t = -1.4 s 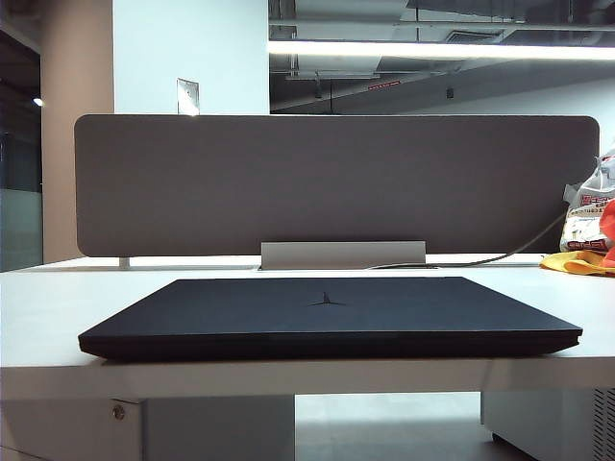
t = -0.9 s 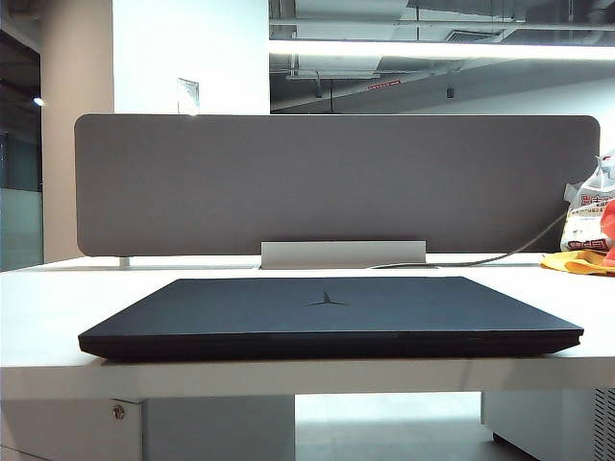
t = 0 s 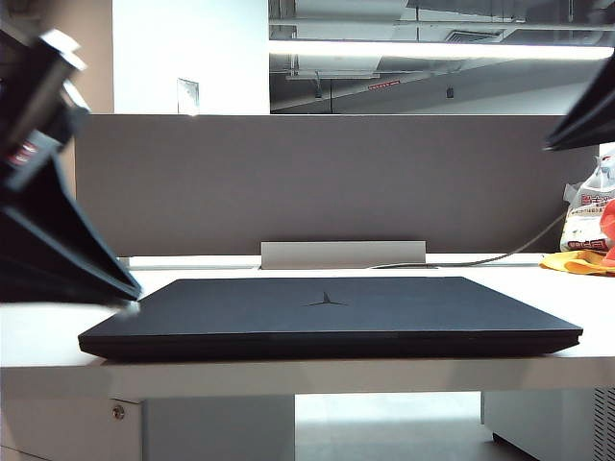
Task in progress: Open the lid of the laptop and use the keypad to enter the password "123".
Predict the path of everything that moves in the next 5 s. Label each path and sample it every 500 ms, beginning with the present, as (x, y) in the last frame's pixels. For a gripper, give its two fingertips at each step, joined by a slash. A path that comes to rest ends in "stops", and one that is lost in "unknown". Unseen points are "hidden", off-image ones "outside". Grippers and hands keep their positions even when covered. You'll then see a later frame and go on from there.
robot's left gripper: (135, 303)/(145, 294) (214, 301)/(220, 295) (158, 230)/(163, 227) (113, 61)/(117, 58) (99, 59)/(102, 55) (93, 49)/(96, 45) (93, 38)/(97, 34) (86, 44)/(89, 40) (78, 50)/(82, 46) (70, 56)/(73, 52) outside
robot's right gripper: (548, 137)/(549, 138) (460, 230)/(461, 232) (390, 266)/(391, 268) (366, 255)/(391, 287) (311, 290)/(341, 342) (315, 315)/(343, 365) (320, 307)/(344, 352) (317, 316)/(318, 319) (295, 276)/(296, 279) (304, 318)/(306, 322) (320, 324)/(335, 352)

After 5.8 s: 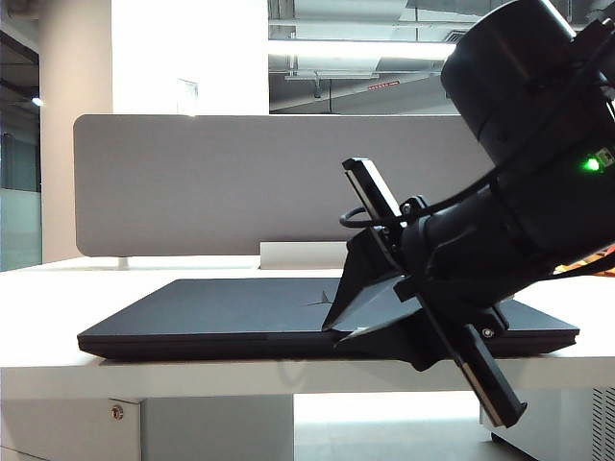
black laptop: (329, 320) (326, 319) (323, 318) (323, 318) (323, 318) (323, 318) (323, 318) (323, 318) (321, 317) (318, 316) (316, 313)
robot's right gripper: (329, 325)/(336, 339) (328, 322)/(334, 333) (317, 240)/(317, 242) (313, 272)/(313, 273) (306, 303)/(319, 334) (310, 325)/(330, 372) (308, 318)/(317, 343) (312, 325)/(314, 332) (308, 313)/(310, 320) (303, 293)/(305, 299) (302, 265)/(304, 270)

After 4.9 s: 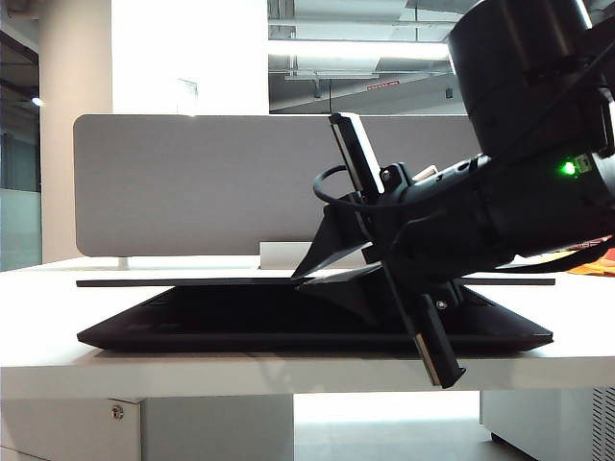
black laptop: (316, 315) (316, 304) (315, 259) (315, 230) (316, 219) stops
robot's right gripper: (302, 272)/(304, 277) (305, 245)/(306, 250) (302, 163)/(302, 165) (322, 114)/(323, 116) (348, 98)/(349, 99) (386, 154)/(386, 155) (384, 146)/(385, 147) (391, 135)/(392, 136) (397, 115)/(398, 116) (387, 95)/(388, 96) (400, 112)/(400, 113)

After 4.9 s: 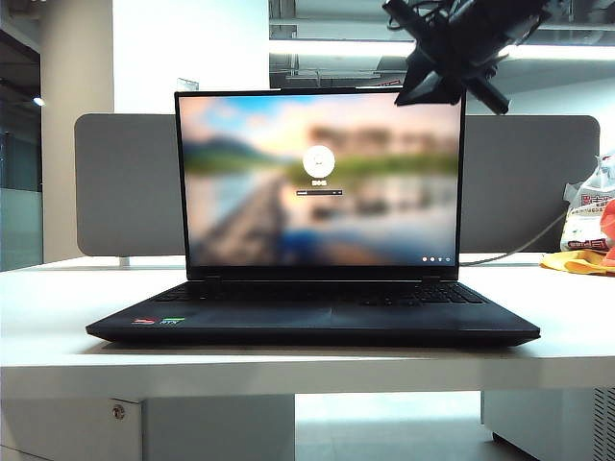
robot's left gripper: outside outside (34, 2)/outside outside outside outside outside outside outside stops
robot's right gripper: (400, 102)/(401, 103) (394, 119)/(395, 120) (393, 117)/(394, 118) (397, 139)/(398, 140) (418, 222)/(419, 223) (427, 272)/(428, 272) (414, 289)/(415, 289) (417, 289)/(418, 289) (417, 296)/(418, 296) (436, 265)/(437, 265) (423, 291)/(424, 291)

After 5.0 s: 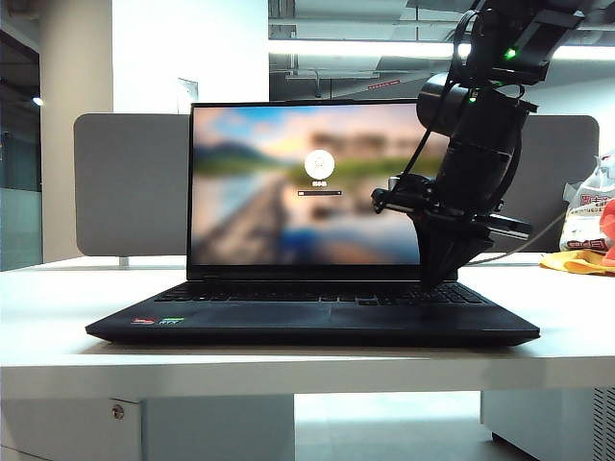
robot's right gripper: (423, 290)/(424, 291) (419, 289)/(420, 289) (434, 284)/(436, 284) (436, 297)/(437, 298) (447, 275)/(448, 275) (448, 296)/(449, 296) (443, 266)/(444, 266) (448, 194)/(449, 194) (495, 164)/(496, 165) (559, 128)/(561, 129) outside

